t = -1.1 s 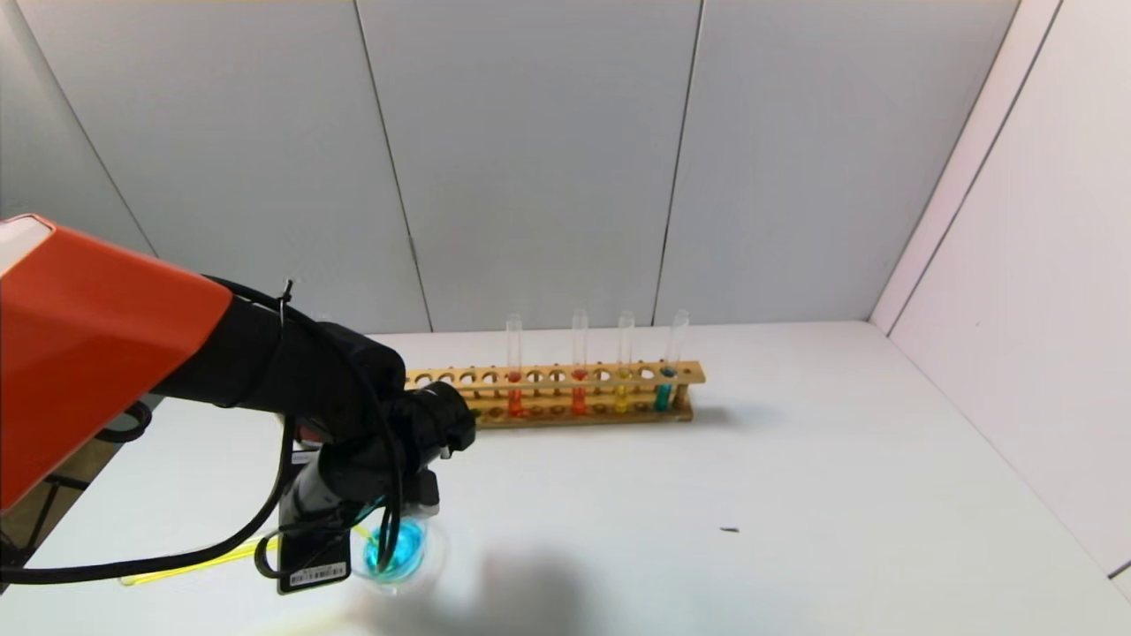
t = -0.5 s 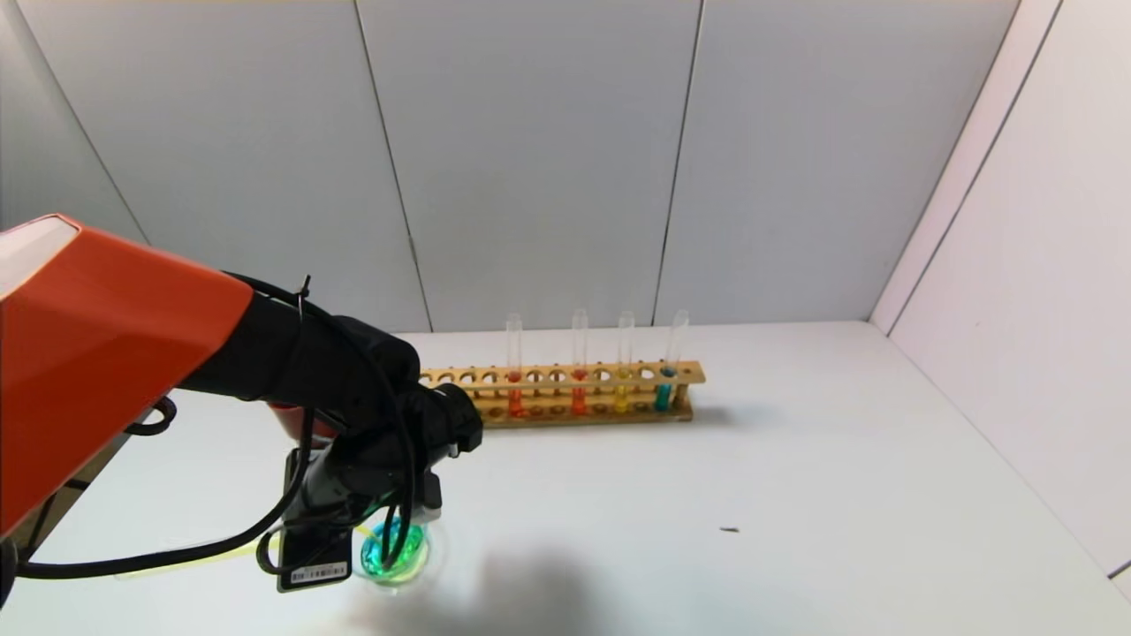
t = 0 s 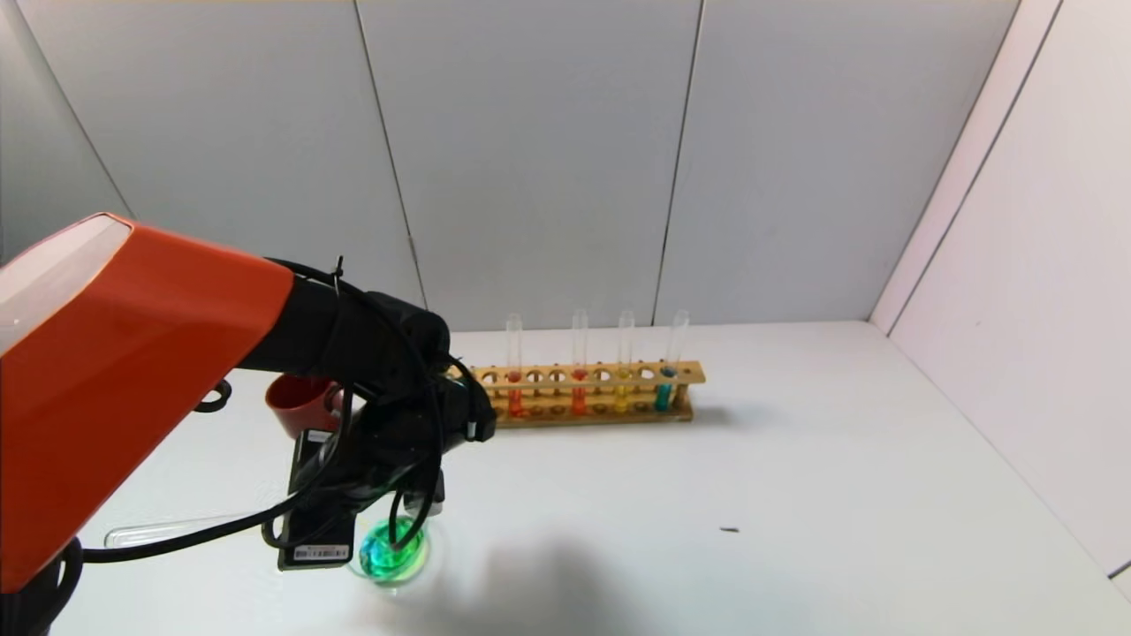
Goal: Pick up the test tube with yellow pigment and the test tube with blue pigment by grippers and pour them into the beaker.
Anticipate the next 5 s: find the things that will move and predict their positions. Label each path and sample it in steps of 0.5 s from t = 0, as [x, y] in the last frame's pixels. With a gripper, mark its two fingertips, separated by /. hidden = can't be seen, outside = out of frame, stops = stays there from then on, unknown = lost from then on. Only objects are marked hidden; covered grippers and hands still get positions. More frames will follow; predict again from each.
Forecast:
glass test tube with yellow pigment: [235, 526] [240, 525] [245, 523] [247, 525] [249, 527] [259, 530] [276, 484] [282, 408] [271, 342] [277, 320] [289, 336]
robot's left gripper: [292, 518]/[289, 536] [292, 514]/[289, 532] [299, 520]/[296, 538] [300, 523]/[297, 541] [300, 523]/[297, 541] [328, 510]/[331, 527] [336, 434]/[347, 445] [320, 355]/[334, 362] [283, 291]/[298, 295] [280, 271]/[295, 273] [297, 294]/[311, 295]

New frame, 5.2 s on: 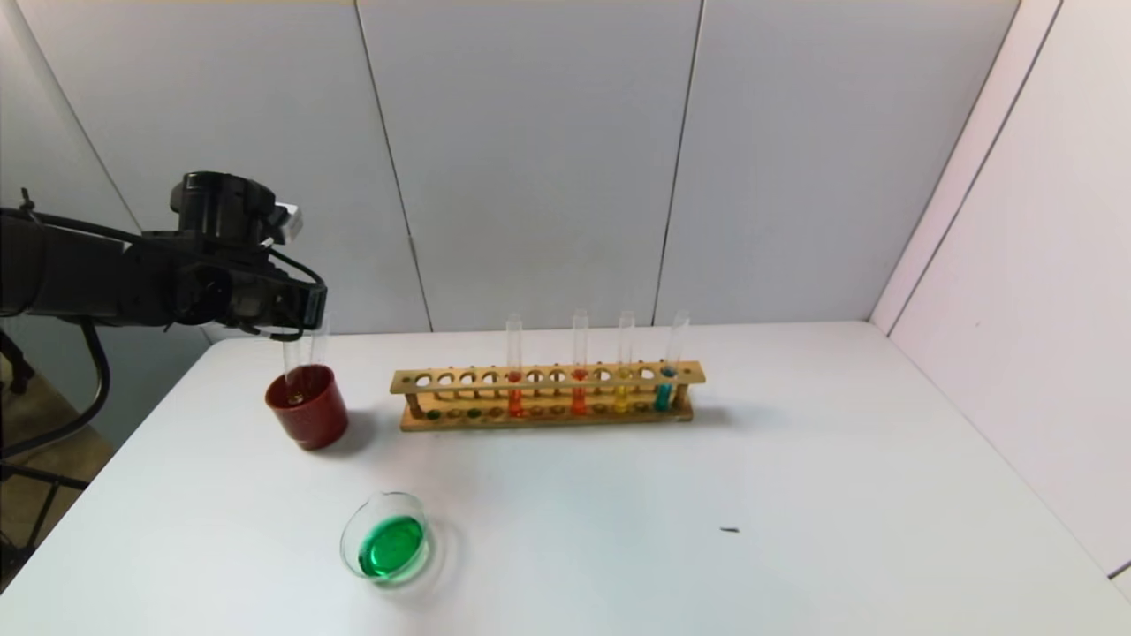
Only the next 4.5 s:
glass test tube with yellow pigment: [292, 346] [296, 355] [301, 364] [306, 373] stops
robot's left gripper: [297, 307]/[310, 308] [295, 340]/[309, 341] [277, 343]/[319, 347] [230, 301]/[316, 308] [104, 294]/[219, 297] outside/[25, 350] outside outside outside outside

